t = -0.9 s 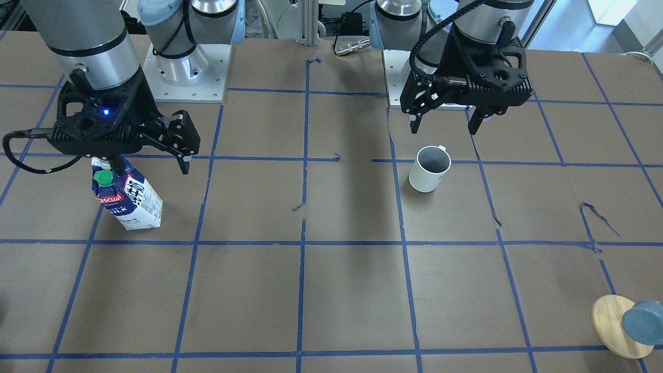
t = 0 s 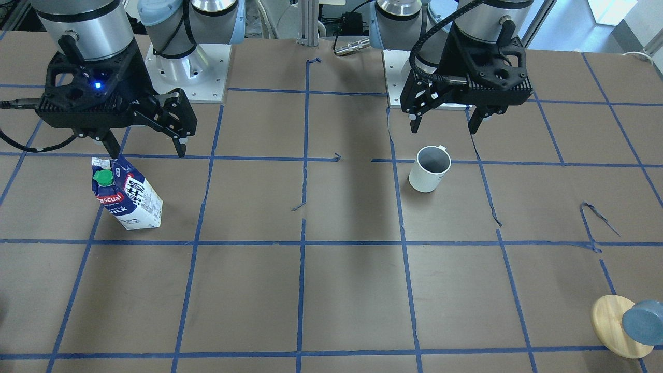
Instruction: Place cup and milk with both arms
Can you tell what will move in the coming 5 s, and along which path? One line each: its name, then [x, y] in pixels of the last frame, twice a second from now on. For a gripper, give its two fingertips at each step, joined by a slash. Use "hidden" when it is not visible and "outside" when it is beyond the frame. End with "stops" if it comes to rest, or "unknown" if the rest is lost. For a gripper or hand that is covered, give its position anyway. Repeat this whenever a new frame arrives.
white cup: [429, 169] [429, 169] [429, 169] [428, 170] [428, 172] [418, 173] [356, 172] [318, 172] [312, 172] [306, 172] [304, 172]
blue and white milk carton: [127, 195] [127, 195] [127, 195] [127, 195] [127, 195] [127, 195] [127, 195] [127, 196] [126, 200] [125, 204] [169, 198]
robot's left gripper: [468, 130]/[416, 130] [467, 127]/[415, 127] [455, 129]/[409, 127] [441, 158]/[406, 158] [428, 166]/[408, 167] [414, 170]/[413, 170] [347, 171]/[345, 171] [296, 168]/[293, 169] [306, 168]/[281, 171] [352, 157]/[309, 160] [402, 123]/[354, 122]
robot's right gripper: [180, 152]/[119, 153] [180, 151]/[119, 152] [154, 161]/[94, 160] [117, 177]/[62, 177] [122, 191]/[73, 191] [128, 194]/[83, 195] [131, 188]/[88, 189] [132, 185]/[92, 186] [123, 187]/[104, 188] [117, 190]/[101, 191] [162, 189]/[148, 189]

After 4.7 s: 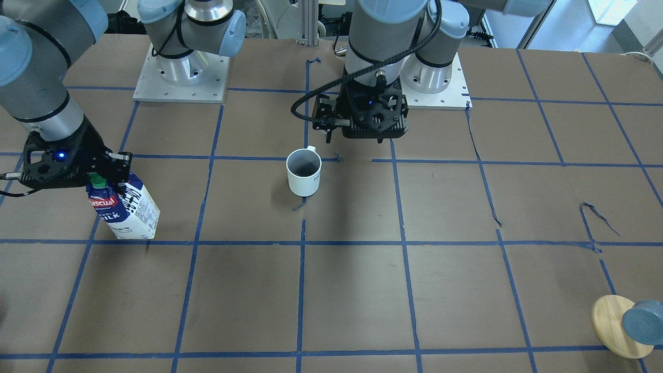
blue and white milk carton: [124, 205] [202, 192] [260, 182] [267, 181] [268, 174] [269, 168] stops
robot's left gripper: [374, 141]/[328, 143] [428, 120]/[378, 118] [461, 120]/[411, 118] stops
robot's right gripper: [122, 190]/[108, 191] [210, 181]/[197, 181] [265, 165]/[253, 166] [270, 166]/[258, 167] [271, 158]/[260, 159] [271, 153]/[259, 154] [273, 151]/[261, 152] [276, 150]/[258, 151] [271, 149]/[226, 152] [198, 140]/[140, 142] [190, 133]/[130, 136]

